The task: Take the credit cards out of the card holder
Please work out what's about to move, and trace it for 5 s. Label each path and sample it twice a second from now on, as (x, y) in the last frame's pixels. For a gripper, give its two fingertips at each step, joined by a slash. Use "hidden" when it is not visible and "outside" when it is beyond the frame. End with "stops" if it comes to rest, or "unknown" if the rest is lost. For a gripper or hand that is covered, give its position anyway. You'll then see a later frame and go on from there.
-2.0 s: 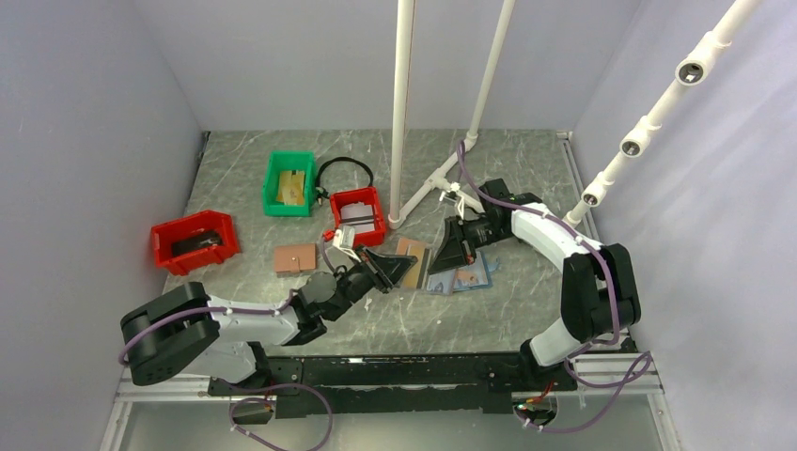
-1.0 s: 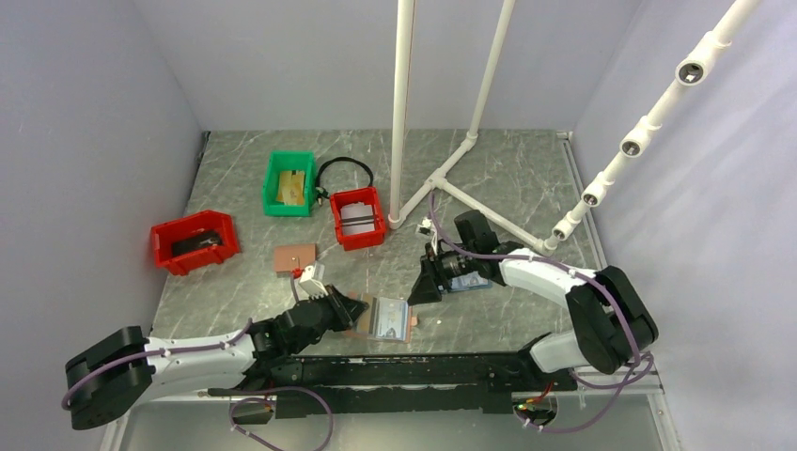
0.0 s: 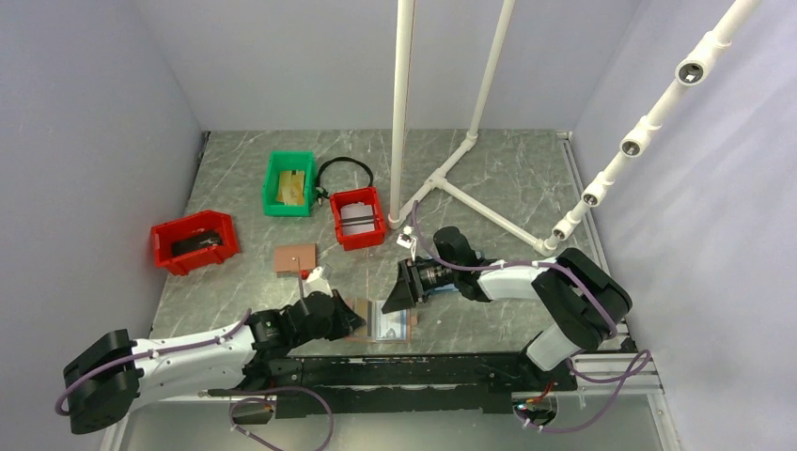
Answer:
brown card holder with clear sleeves: (377, 320) (379, 307) stops
gold credit card: (361, 320) (366, 304) (364, 305) hidden hidden hidden hidden hidden hidden hidden (367, 301)
robot's left gripper: (363, 321)/(364, 320) (370, 306)/(370, 306) (366, 308)/(372, 304) (370, 304)/(379, 297) (367, 305)/(375, 299) (368, 299)/(373, 295) (368, 295)/(371, 293) (372, 292)/(373, 291) (372, 293)/(377, 289) (375, 291)/(376, 290) (358, 303)/(362, 300)

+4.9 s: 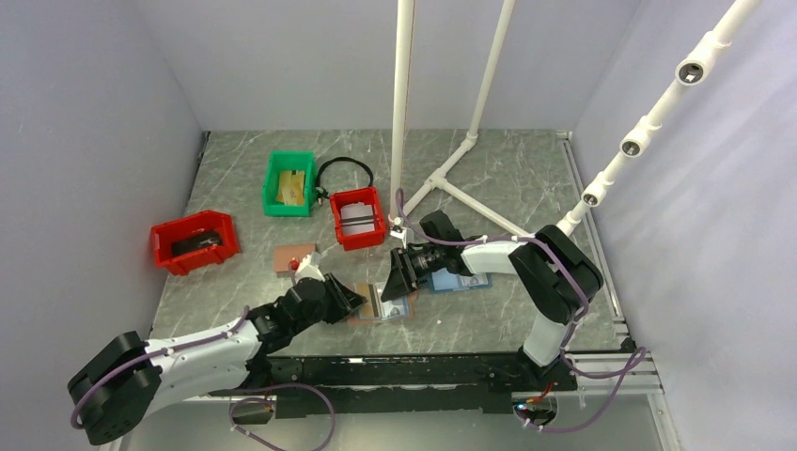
brown card holder with clear sleeves: (379, 303) (379, 300) (379, 297) (380, 294) (382, 285) (386, 280) (392, 274) stops
gold credit card: (366, 301) (369, 299) (369, 296) (370, 292) (374, 283) (379, 276) (385, 270) stops
robot's left gripper: (360, 301)/(364, 298) (367, 295)/(367, 295) (365, 295)/(368, 293) (372, 293)/(372, 293) (375, 282)/(375, 282) (383, 279)/(383, 279) (388, 273)/(388, 273) (386, 270)/(387, 269) (379, 271)/(379, 271) (372, 268)/(372, 268) (381, 270)/(381, 270)
robot's right gripper: (382, 298)/(388, 296) (382, 299)/(388, 297) (384, 293)/(391, 292) (384, 294)/(390, 293) (388, 282)/(392, 283) (391, 278)/(392, 279) stops

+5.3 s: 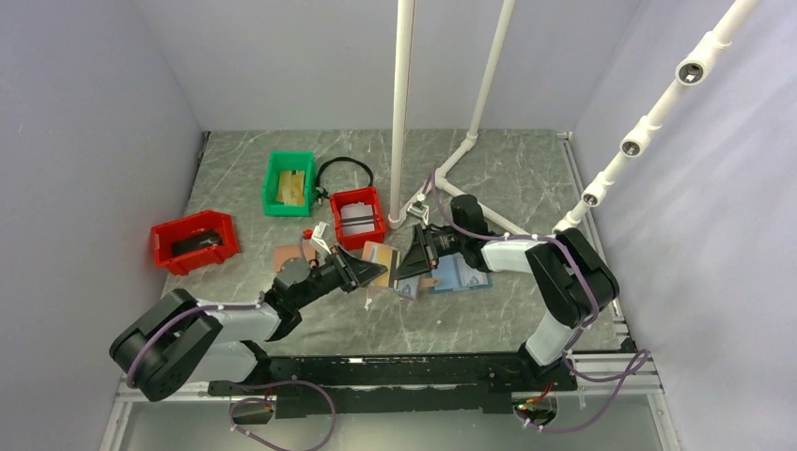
brown card holder with clear sleeves: (391, 270) (396, 268) (395, 271) (395, 272) (391, 272) (381, 271) (370, 273) (377, 288) (380, 296) stops
robot's left gripper: (386, 267)/(386, 267) (388, 264)/(390, 262) (385, 268)/(385, 268) (384, 268)/(384, 268) (379, 267)/(379, 267) (368, 267)/(368, 267) (355, 268)/(355, 268) (366, 283)/(366, 283) (355, 284)/(363, 277) (338, 275)/(355, 267) (370, 263)/(383, 258)

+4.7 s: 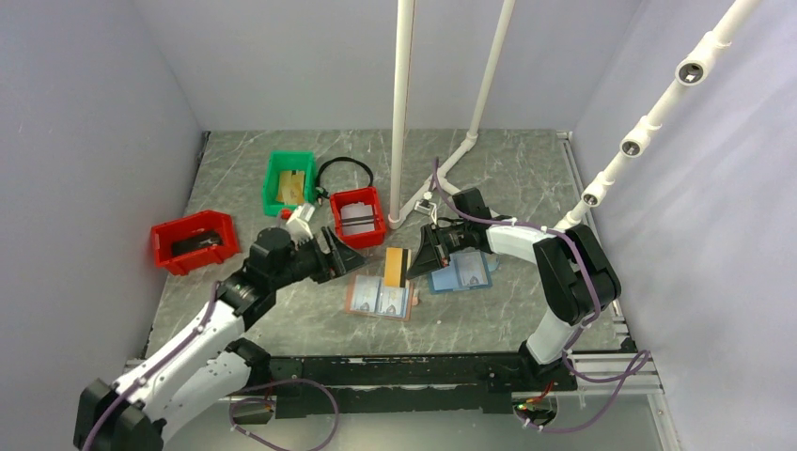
gold credit card: (397, 268) (396, 266) (392, 266) (321, 219) (274, 184) (283, 185) (289, 188) stops
robot's left gripper: (352, 266)/(368, 259) (381, 266)/(392, 263) (398, 270)/(398, 270) (327, 237)/(327, 237) (276, 189)/(276, 189) (287, 183)/(287, 183) (281, 189)/(289, 187) (248, 184)/(279, 174) (328, 266)/(344, 258) (350, 299)/(358, 297) (350, 299)/(361, 296)
robot's right gripper: (406, 275)/(406, 275) (406, 275)/(406, 275) (406, 273)/(406, 273) (409, 271)/(409, 265) (412, 273)/(412, 263) (412, 273)/(413, 264) (413, 273)/(413, 263) (422, 275)/(423, 256) (425, 293)/(423, 283) (398, 301)/(398, 300) (394, 303)/(394, 303)

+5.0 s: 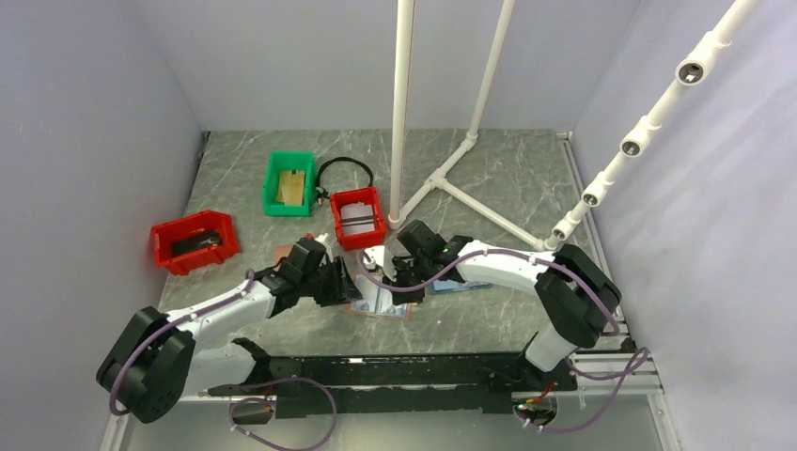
brown card holder with clear sleeves: (379, 298) (386, 296) (392, 295) (395, 295) (396, 295) (398, 295) (406, 295) (415, 294) (422, 292) stops
blue card holder: (460, 273) (460, 273) (460, 273) (460, 273) (460, 273) (463, 272) (470, 270) (477, 267) (481, 264) stops
robot's left gripper: (350, 299)/(361, 296) (355, 301)/(363, 298) (368, 296)/(371, 295) (383, 293)/(384, 292) (385, 291)/(389, 289) (391, 288)/(391, 288) (394, 287)/(394, 287) (400, 291)/(400, 291) (409, 290)/(410, 289) (410, 288)/(413, 286) (413, 288)/(417, 285)
robot's right gripper: (394, 303)/(394, 303) (395, 302)/(395, 302) (396, 299)/(396, 299) (397, 294)/(399, 289) (397, 283)/(403, 278) (396, 285)/(402, 282) (399, 282)/(408, 279) (399, 279)/(412, 278) (401, 276)/(417, 275) (406, 275)/(422, 272) (409, 274)/(424, 271)

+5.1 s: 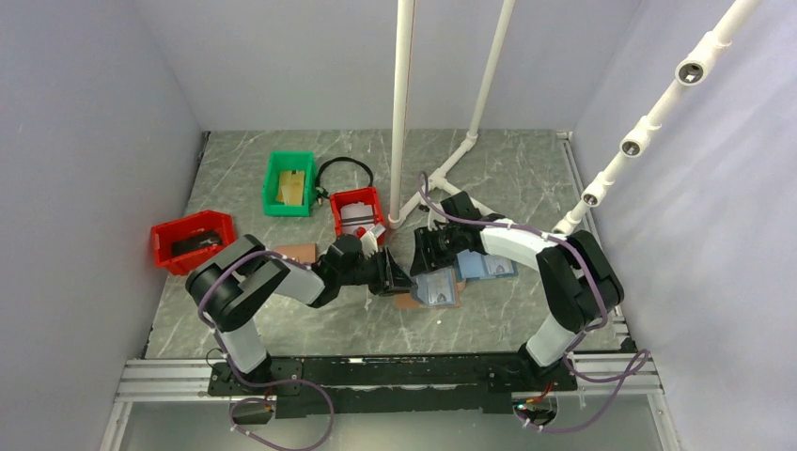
brown card holder with clear sleeves: (427, 289) (427, 287) (426, 285) (426, 284) (423, 288) (423, 290) (423, 287) (417, 284) (407, 284) (396, 280) (392, 278)
silver credit card with black stripe: hidden hidden hidden (418, 282) (417, 288) (412, 293) (411, 289) (406, 285) (396, 285) (386, 280) (381, 277)
robot's left gripper: (412, 289)/(417, 286) (411, 287)/(417, 284) (399, 278)/(406, 275) (402, 282)/(409, 279) (414, 276)/(420, 274) (411, 289)/(419, 285) (417, 283)/(424, 280) (418, 281)/(418, 281) (408, 283)/(408, 283) (395, 279)/(395, 279) (390, 278)/(390, 278)

